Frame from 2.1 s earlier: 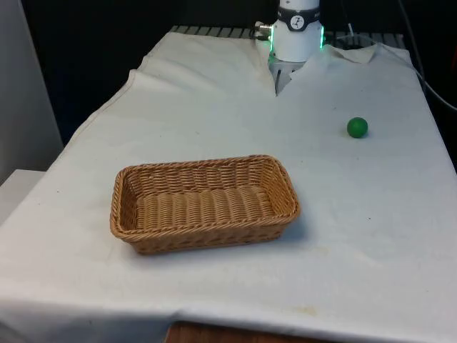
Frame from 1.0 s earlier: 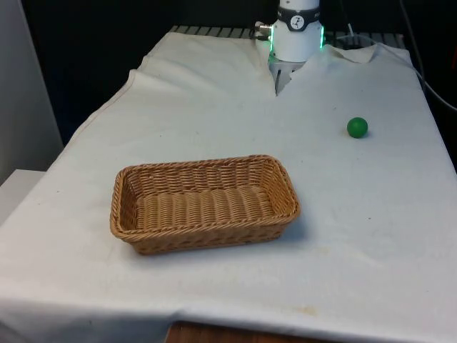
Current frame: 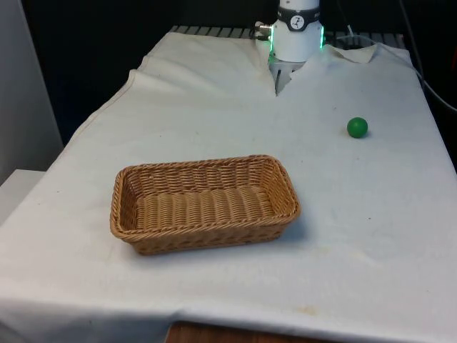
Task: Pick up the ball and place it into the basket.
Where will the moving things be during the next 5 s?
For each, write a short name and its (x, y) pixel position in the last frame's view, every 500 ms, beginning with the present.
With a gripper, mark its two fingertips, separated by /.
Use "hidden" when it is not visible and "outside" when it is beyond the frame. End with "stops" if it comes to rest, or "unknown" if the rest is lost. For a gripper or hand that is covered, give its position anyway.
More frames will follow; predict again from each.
black gripper: outside outside (334, 25)/(385, 22) (334, 49)/(384, 46) (332, 69)/(381, 67) (332, 87)/(379, 86) (333, 101)/(379, 100) (336, 114)/(381, 113) (338, 123)/(381, 123) (342, 128)/(378, 127) (346, 132)/(375, 131)

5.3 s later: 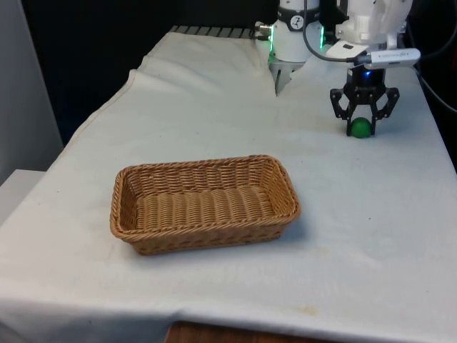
green ball: (361, 128) (370, 112) (380, 96) (392, 77) (405, 59) (410, 55) (403, 66) (377, 84) (343, 97) (323, 106) (300, 126)
black gripper: (348, 135)/(373, 134) (357, 120)/(383, 118) (366, 105)/(393, 103) (378, 87)/(406, 84) (390, 69)/(419, 66) (395, 65)/(425, 62) (386, 77)/(419, 73) (361, 95)/(394, 92) (327, 109)/(360, 106) (307, 117)/(340, 115) (285, 136)/(317, 135)

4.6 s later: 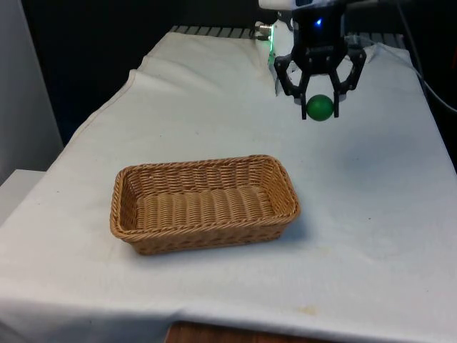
green ball: (320, 108) (296, 131) (266, 145) (243, 158) (237, 170) (230, 182) (227, 185) stops
black gripper: (304, 119)/(336, 116) (280, 140)/(312, 139) (250, 154)/(281, 155) (227, 165)/(257, 167) (217, 172)/(252, 177) (207, 180)/(247, 186) (199, 178)/(251, 185) (201, 160)/(254, 167) (205, 131)/(261, 136) (217, 100)/(274, 102) (240, 75)/(297, 77)

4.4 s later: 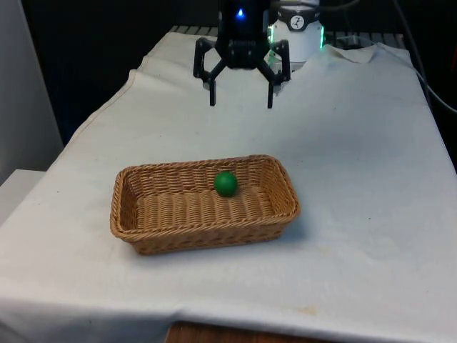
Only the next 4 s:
black gripper: (213, 104)/(270, 107) (235, 80)/(293, 82) (258, 56)/(316, 57) (278, 44)/(335, 43) (283, 39)/(339, 37) (284, 35)/(340, 32) (280, 27)/(337, 27) (276, 21)/(333, 25) (278, 20)/(335, 23)

